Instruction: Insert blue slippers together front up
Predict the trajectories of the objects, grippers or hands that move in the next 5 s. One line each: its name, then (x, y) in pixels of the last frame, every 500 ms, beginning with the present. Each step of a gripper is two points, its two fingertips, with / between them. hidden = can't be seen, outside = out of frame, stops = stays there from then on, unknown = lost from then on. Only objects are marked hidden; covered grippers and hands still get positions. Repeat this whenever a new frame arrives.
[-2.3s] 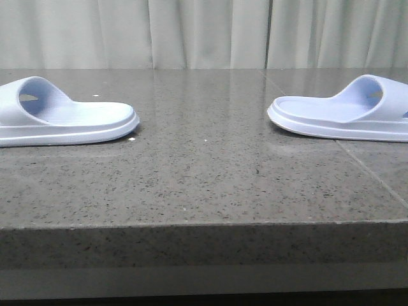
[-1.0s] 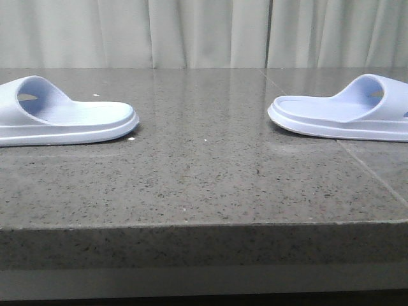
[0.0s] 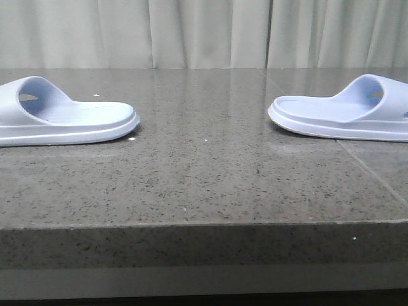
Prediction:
pale blue slipper: (56, 116) (56, 116) (56, 116) (56, 116) (56, 116) (58, 116) (61, 115) (72, 105) (100, 101) (116, 103) (116, 103)
robot's left gripper: outside outside outside outside outside outside outside outside (4, 55)/(7, 51) (38, 62)/(40, 58) (37, 61)/(40, 57)

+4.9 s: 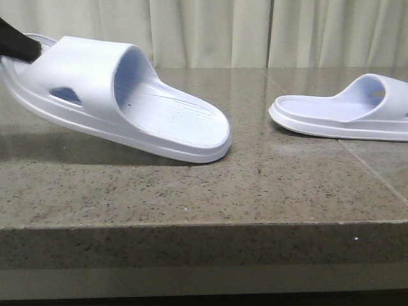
pale blue slipper: (116, 103) (116, 103) (116, 103) (116, 103) (116, 103) (116, 103) (160, 90) (176, 109) (174, 117) (177, 117) (180, 118)
pale blue slipper: (351, 113) (351, 113) (351, 113) (351, 107) (350, 92) (348, 39) (333, 34) (285, 54) (229, 91) (233, 92) (238, 92)
robot's left gripper: (37, 61)/(40, 57) (37, 61)/(40, 57) (37, 61)/(40, 57) (37, 61)/(40, 57) (37, 61)/(40, 57) (37, 61)/(40, 57) (74, 58)/(76, 54) (104, 97)/(107, 93) (99, 111)/(101, 107) (91, 112)/(94, 109) (108, 104)/(111, 100)
robot's right gripper: outside outside outside outside outside outside outside outside (278, 84)/(283, 89) (262, 99)/(268, 104) (302, 72)/(331, 92)

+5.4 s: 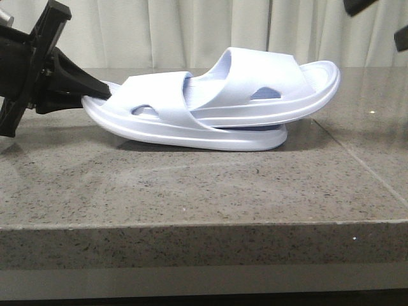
robot's left gripper: (109, 104)/(111, 100) (98, 118)/(114, 90) outside outside outside outside outside outside outside outside outside
robot's right gripper: (348, 17)/(387, 46) outside outside outside outside outside outside outside outside outside outside

